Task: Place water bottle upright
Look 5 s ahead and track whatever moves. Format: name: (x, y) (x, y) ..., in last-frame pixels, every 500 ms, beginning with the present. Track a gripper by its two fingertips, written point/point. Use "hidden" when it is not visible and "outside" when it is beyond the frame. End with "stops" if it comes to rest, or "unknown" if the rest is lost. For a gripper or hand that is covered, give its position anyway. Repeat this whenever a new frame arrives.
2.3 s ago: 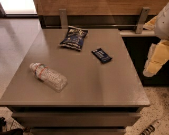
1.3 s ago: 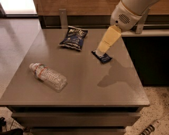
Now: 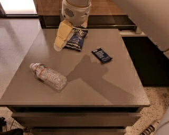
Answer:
clear plastic water bottle: (49, 76) (49, 76) (49, 76) (49, 76) (49, 76) (49, 76) (49, 76) (50, 75) (49, 74) (48, 73) (47, 72)
robot gripper with yellow fingers: (57, 49)/(84, 27) (51, 55)/(78, 35) (45, 61)/(73, 42) (38, 67)/(69, 49) (34, 73)/(67, 55) (33, 77)/(64, 59) (36, 77)/(59, 64) (39, 78)/(53, 68) (39, 78)/(51, 68) (39, 77)/(50, 67) (38, 77)/(49, 66)

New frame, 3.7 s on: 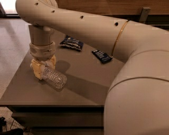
clear plastic water bottle: (50, 75) (49, 74) (48, 73) (48, 69) (52, 60) (55, 54) (55, 52) (55, 51) (56, 53) (56, 55) (56, 58)
robot gripper with yellow fingers: (40, 79)/(51, 69) (39, 78)/(50, 68) (38, 77)/(49, 67) (39, 73)/(50, 63) (43, 64)/(53, 54) (47, 56)/(55, 48) (47, 54)/(56, 46) (48, 53)/(56, 45) (48, 55)/(55, 47) (48, 58)/(55, 49) (48, 62)/(55, 52)

